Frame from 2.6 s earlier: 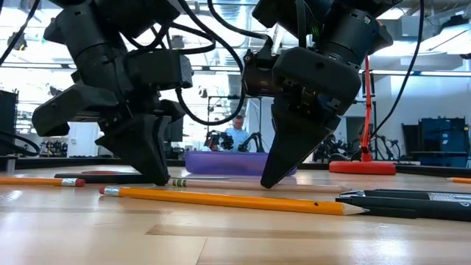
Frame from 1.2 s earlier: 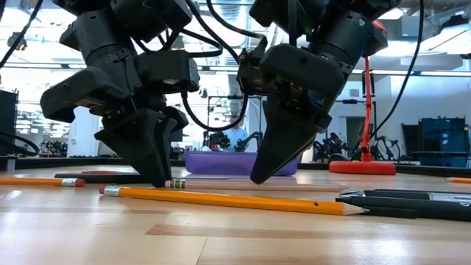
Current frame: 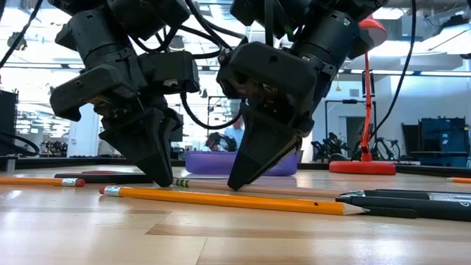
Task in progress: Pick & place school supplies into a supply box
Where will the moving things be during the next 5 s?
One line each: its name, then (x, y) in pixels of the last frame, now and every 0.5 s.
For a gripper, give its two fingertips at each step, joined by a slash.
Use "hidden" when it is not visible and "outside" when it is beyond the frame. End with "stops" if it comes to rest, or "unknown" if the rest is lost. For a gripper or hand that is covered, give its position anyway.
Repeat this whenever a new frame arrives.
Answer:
black pen: (412, 197) (412, 197) (422, 202) stops
robot's left gripper: (172, 185)/(170, 185) (178, 182)/(177, 183) (201, 166)/(201, 166) (180, 180)/(180, 180) (179, 177)/(179, 177) (171, 143)/(171, 143) (148, 162)/(148, 162) (145, 160)/(138, 162) (126, 160)/(115, 163) (139, 156)/(129, 159) (149, 152)/(139, 154)
robot's right gripper: (245, 210)/(246, 210) (235, 196)/(235, 196) (226, 188)/(226, 188) (228, 184)/(228, 184) (238, 154)/(238, 154) (249, 163)/(247, 165) (264, 172)/(259, 174) (249, 170)/(249, 171) (246, 166)/(244, 169) (270, 175)/(266, 176) (289, 181)/(282, 181)

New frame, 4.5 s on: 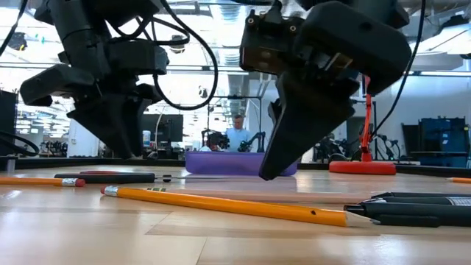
natural wood pencil: (259, 196) (259, 196) (261, 194) (268, 191) (271, 189) (272, 178) (276, 156) (267, 145) (255, 137) hidden hidden
robot's left gripper: (139, 156)/(129, 159) (149, 152)/(139, 154) (149, 152)/(139, 154) (165, 142)/(158, 144) (180, 132)/(175, 132) (179, 131)/(174, 130) (178, 133)/(175, 133) (171, 121)/(171, 121) (143, 88)/(146, 88) (144, 80)/(147, 79) (143, 80)/(147, 79)
robot's right gripper: (270, 175)/(266, 176) (289, 181)/(282, 181) (302, 217)/(299, 215) (292, 210)/(292, 210) (288, 205)/(288, 205) (290, 187)/(290, 187) (288, 156)/(288, 156) (271, 146)/(271, 146) (255, 130)/(255, 130) (255, 132)/(255, 132) (267, 137)/(271, 138)

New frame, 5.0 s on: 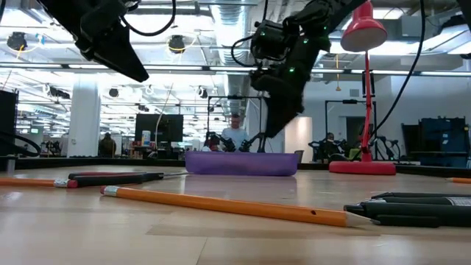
orange pencil: (462, 180) (462, 180) (462, 180) (462, 180) (462, 180) (462, 180) (455, 180) (448, 181) (443, 181) (437, 182) (399, 179)
robot's left gripper: (143, 80)/(147, 79) (143, 79)/(145, 80) (144, 78)/(146, 80) (151, 74)/(153, 74) (158, 74)/(161, 73) (161, 74)/(165, 74) (162, 76)/(165, 76) (162, 76)/(165, 76) (162, 77)/(165, 76) (162, 76)/(165, 76) (165, 74)/(168, 73)
robot's right gripper: (267, 137)/(271, 138) (341, 130)/(346, 129) (450, 155)/(458, 151) outside outside outside (469, 184)/outside (437, 165)/(443, 162) (459, 183)/(465, 182) (432, 180)/(436, 182) (402, 181)/(402, 182)

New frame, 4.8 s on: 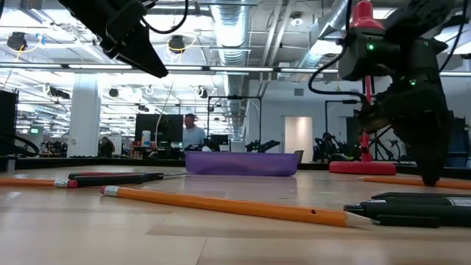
orange pencil: (433, 183) (349, 174) (277, 175) (264, 179) (266, 180) (266, 180) (266, 180) (266, 180) (266, 180) (266, 180) (265, 175)
robot's left gripper: (163, 76)/(166, 75) (167, 72)/(170, 71) (166, 73)/(169, 72) (165, 74)/(169, 73) (165, 74)/(168, 73) (166, 74)/(169, 72) (168, 72)/(171, 70) (169, 71)/(173, 68) stops
robot's right gripper: (435, 187)/(436, 188) (337, 173)/(337, 173) (258, 167)/(259, 167) (293, 167)/(291, 168) (311, 166)/(309, 166) (337, 176)/(334, 175) (326, 177)/(324, 176) (329, 178)/(327, 177) (331, 181)/(328, 180) (342, 188)/(338, 187) (339, 189)/(339, 189)

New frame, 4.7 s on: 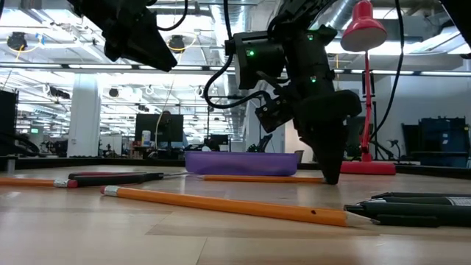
orange pencil: (266, 180) (264, 172) (263, 159) (258, 130) (250, 138) (248, 143) hidden hidden hidden hidden hidden
robot's left gripper: (171, 69)/(175, 66) (170, 70)/(174, 66) (164, 74)/(169, 73) (160, 76)/(164, 75) (160, 75)/(165, 74) (160, 74)/(165, 73) (129, 101)/(126, 99) (84, 115)/(68, 110) (88, 161)/(76, 161) (71, 178)/(58, 180) (82, 162)/(70, 164)
robot's right gripper: (340, 189)/(338, 188) (337, 186)/(337, 186) (326, 160)/(326, 160) (303, 136)/(303, 136) (287, 144)/(287, 144) (286, 146)/(287, 146) (286, 118)/(288, 120) (286, 48)/(286, 52) (300, 26)/(300, 31) (305, 24)/(305, 28) (305, 23)/(305, 28)

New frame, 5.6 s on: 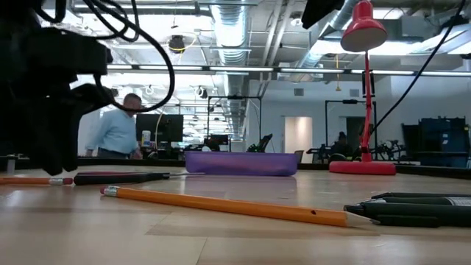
orange pencil: (29, 180) (30, 180) (30, 180) (31, 180) (29, 180) (27, 180) (27, 180) (26, 180) (32, 177) (45, 170) (53, 166)
black and red scissors: (134, 177) (134, 177) (135, 177) (137, 177) (138, 177) (138, 177) (138, 177) (138, 177) (143, 177) (148, 177) (150, 177)
robot's left gripper: (71, 170)/(59, 174) (71, 175)/(58, 178) (78, 176)/(65, 179) (80, 173)/(70, 176) (68, 176)/(59, 178) (64, 176)/(54, 179) (59, 189)/(49, 192) (58, 191)/(55, 192) (64, 184)/(64, 184) (119, 127)/(119, 127) (161, 102)/(161, 102)
robot's right gripper: (304, 23)/(305, 28) (304, 23)/(305, 28) (304, 23)/(305, 28) (304, 23)/(305, 28) (304, 23)/(305, 28) (304, 23)/(305, 28) (304, 23)/(305, 28) (304, 24)/(305, 29) (307, 26)/(308, 31) (314, 27)/(314, 31) (315, 26)/(315, 31)

